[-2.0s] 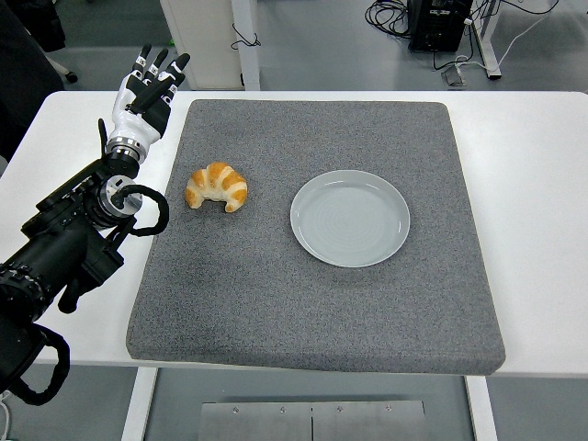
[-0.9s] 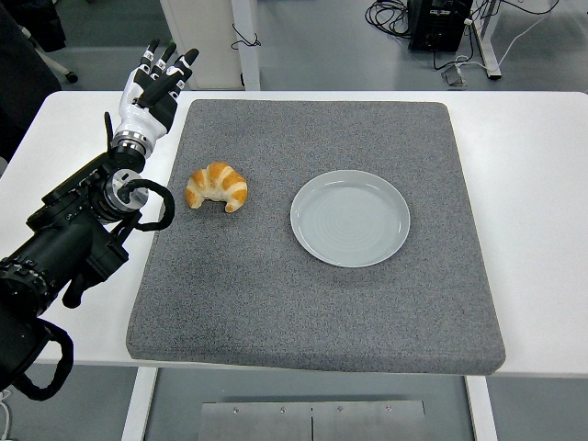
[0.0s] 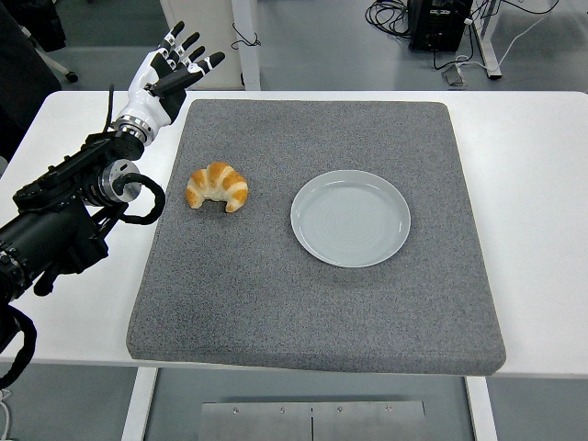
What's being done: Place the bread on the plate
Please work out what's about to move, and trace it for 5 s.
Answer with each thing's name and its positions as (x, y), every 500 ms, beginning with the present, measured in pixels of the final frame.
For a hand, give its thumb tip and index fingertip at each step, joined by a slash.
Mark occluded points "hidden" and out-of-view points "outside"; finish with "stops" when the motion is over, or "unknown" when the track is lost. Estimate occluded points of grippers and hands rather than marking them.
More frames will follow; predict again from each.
white and black robot hand: (223, 55)/(182, 23) (232, 63)/(196, 9) (240, 113)/(221, 38) (235, 148)/(236, 65) (218, 172)/(233, 93) (211, 189)/(236, 113) (211, 204)/(239, 131) (214, 209)/(243, 137) (219, 206)/(246, 137) (225, 203)/(251, 149) (229, 203)/(253, 165)

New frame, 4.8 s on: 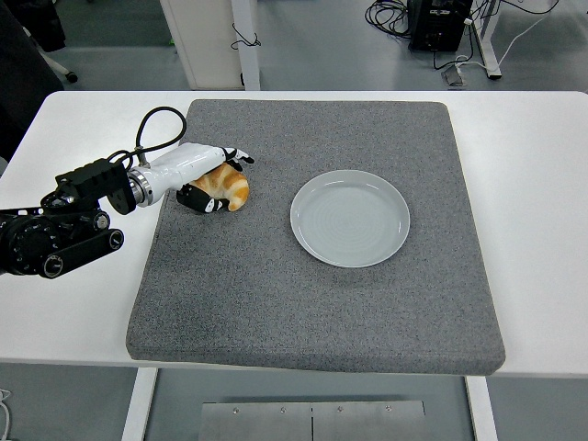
croissant: (219, 185) (221, 184) (223, 139) (235, 98) (251, 69) (300, 73) (341, 119) (344, 156) (339, 182) (338, 199) (336, 210)
white and black robot hand: (228, 203)/(253, 161) (230, 202)/(254, 171) (234, 158)/(257, 128) (248, 117)/(272, 85) (264, 88)/(290, 54) (312, 92)/(341, 59) (350, 137)/(380, 107) (352, 174)/(382, 147) (346, 197)/(376, 172) (345, 214)/(374, 189) (342, 224)/(371, 201)

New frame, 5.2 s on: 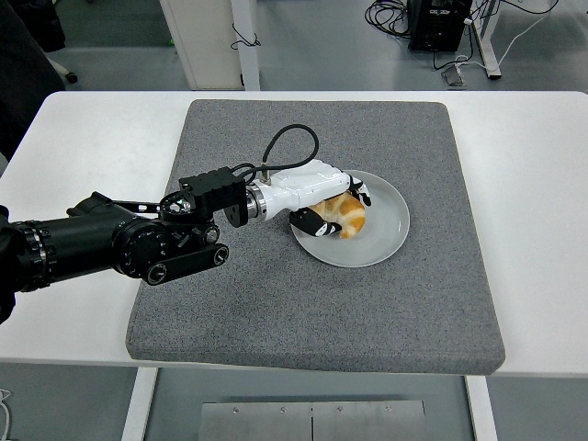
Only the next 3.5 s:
white and black robot hand: (340, 228)/(369, 205) (344, 233)/(375, 206) (349, 238)/(391, 190) (357, 235)/(404, 164) (361, 200)/(392, 117) (342, 141)/(343, 56) (299, 108)/(277, 29) (256, 89)/(220, 26)

